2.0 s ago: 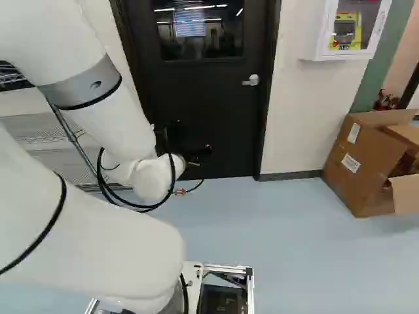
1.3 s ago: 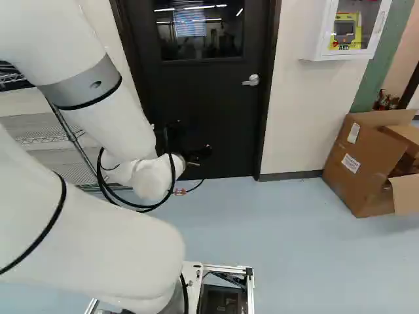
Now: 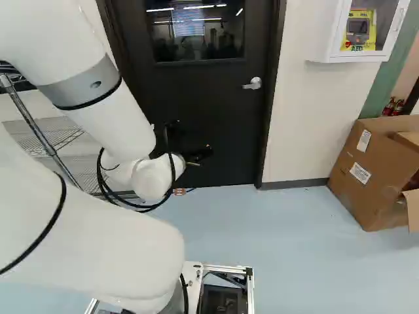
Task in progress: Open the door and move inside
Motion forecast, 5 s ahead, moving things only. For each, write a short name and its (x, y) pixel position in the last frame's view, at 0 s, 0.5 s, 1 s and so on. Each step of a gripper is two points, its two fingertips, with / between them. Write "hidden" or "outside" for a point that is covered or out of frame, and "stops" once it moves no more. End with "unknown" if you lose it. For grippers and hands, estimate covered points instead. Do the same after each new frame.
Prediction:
black door with window and lever handle: (199, 89) (188, 92) (176, 95) (165, 98) (153, 101) (146, 105) stops
black robot gripper: (208, 146)/(175, 145) (208, 146)/(175, 145) (208, 146)/(175, 145) (208, 146)/(175, 145) (208, 146)/(175, 145) (208, 146)/(175, 145) (208, 145)/(176, 144) (209, 142)/(177, 141) (211, 135)/(180, 133) (214, 124)/(185, 123) (215, 113)/(187, 113)

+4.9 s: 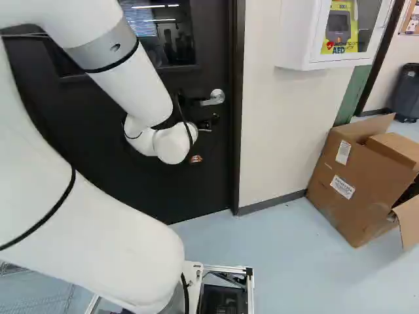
black robot gripper: (215, 115)/(187, 114) (212, 104)/(186, 105) (209, 94)/(185, 95) (209, 87)/(186, 89) (210, 86)/(187, 88) (210, 90)/(188, 92) (209, 97)/(187, 99) (208, 105)/(186, 106) (206, 114)/(184, 115) (205, 120)/(184, 121) (208, 122)/(186, 122)

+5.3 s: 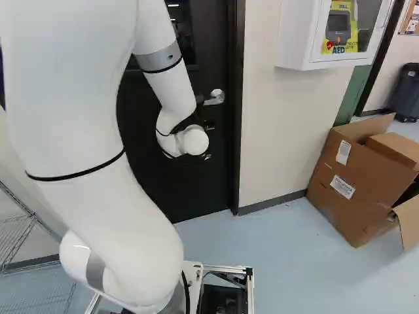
black robot gripper: (209, 121)/(187, 121) (211, 116)/(188, 116) (210, 108)/(187, 108) (209, 100)/(185, 101) (208, 93)/(184, 95) (208, 91)/(186, 93) (209, 92)/(187, 94) (209, 98)/(187, 100) (211, 105)/(189, 106) (213, 110)/(192, 111) (213, 110)/(194, 111)

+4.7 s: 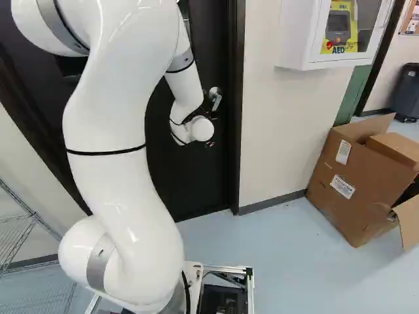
black door with window and lever handle: (143, 105) (142, 103) (141, 102) (139, 101) (136, 99) (134, 98) (132, 98) stops
black robot gripper: (213, 111)/(194, 112) (212, 110)/(194, 111) (208, 109)/(191, 109) (204, 109)/(188, 109) (200, 109)/(185, 109) (197, 109)/(182, 109) (197, 109)/(182, 109) (200, 109)/(185, 109) (206, 109)/(190, 109) (210, 109)/(193, 110) (211, 111)/(194, 111)

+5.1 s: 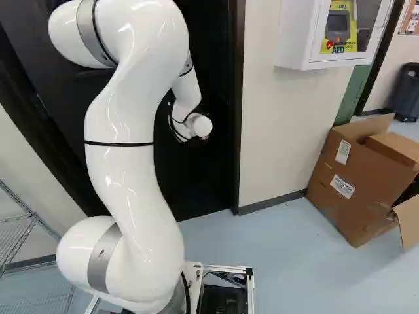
black door with window and lever handle: (130, 97) (130, 97) (130, 97) (130, 97) (130, 97) (130, 97) (130, 97) (129, 99) (129, 102) (129, 105) (129, 108)
black robot gripper: (211, 111)/(194, 112) (212, 115)/(193, 115) (213, 118)/(192, 118) (215, 123)/(192, 122) (218, 129)/(193, 127) (219, 131)/(193, 130) (220, 134)/(194, 132) stops

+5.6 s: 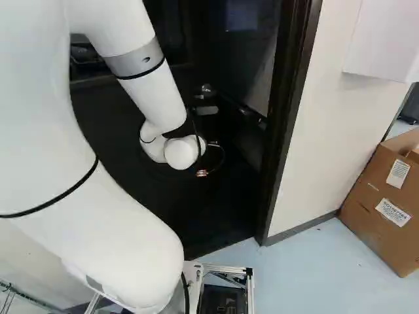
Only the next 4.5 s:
black door with window and lever handle: (130, 113) (136, 116) (138, 117) (139, 118) (139, 118) (139, 118) (138, 117) (137, 117) (132, 116) (128, 115)
black robot gripper: (221, 135)/(194, 133) (221, 135)/(194, 133) (221, 135)/(194, 133) (219, 135)/(192, 133) (215, 134)/(188, 132) (210, 132)/(184, 131) (205, 131)/(179, 130) (201, 130)/(175, 129) (195, 128)/(171, 128) (190, 126)/(166, 126)

